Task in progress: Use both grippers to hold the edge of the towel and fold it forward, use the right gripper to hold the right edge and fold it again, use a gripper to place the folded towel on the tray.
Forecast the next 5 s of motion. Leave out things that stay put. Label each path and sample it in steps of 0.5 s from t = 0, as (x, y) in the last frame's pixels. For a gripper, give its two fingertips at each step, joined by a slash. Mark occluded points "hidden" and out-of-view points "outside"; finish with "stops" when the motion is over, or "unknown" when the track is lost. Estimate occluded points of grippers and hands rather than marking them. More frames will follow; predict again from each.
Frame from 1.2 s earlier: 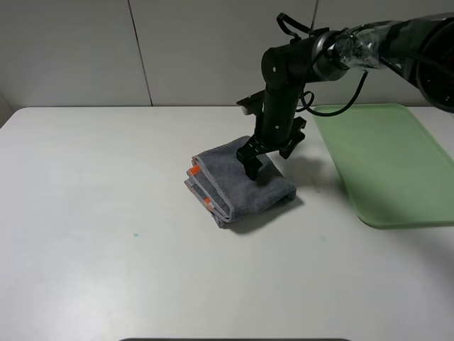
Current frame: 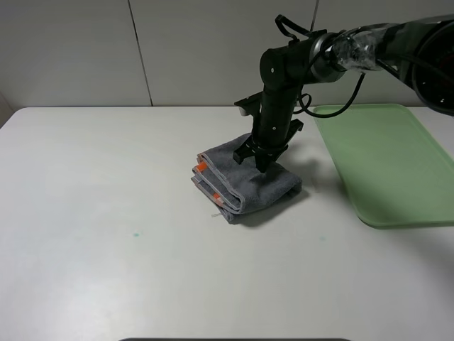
folded gray towel: (245, 178) (270, 169) (302, 156) (333, 146) (359, 145) (379, 145) stops
right gripper: (262, 172)/(266, 168) (286, 162)/(290, 158) (317, 149)/(322, 145) (348, 138)/(352, 135) (374, 138)/(378, 134) (394, 135)/(403, 131) (390, 124)/(426, 117) (391, 113)/(446, 109) (402, 123)/(453, 122) (418, 145)/(453, 144) (428, 156)/(453, 156)

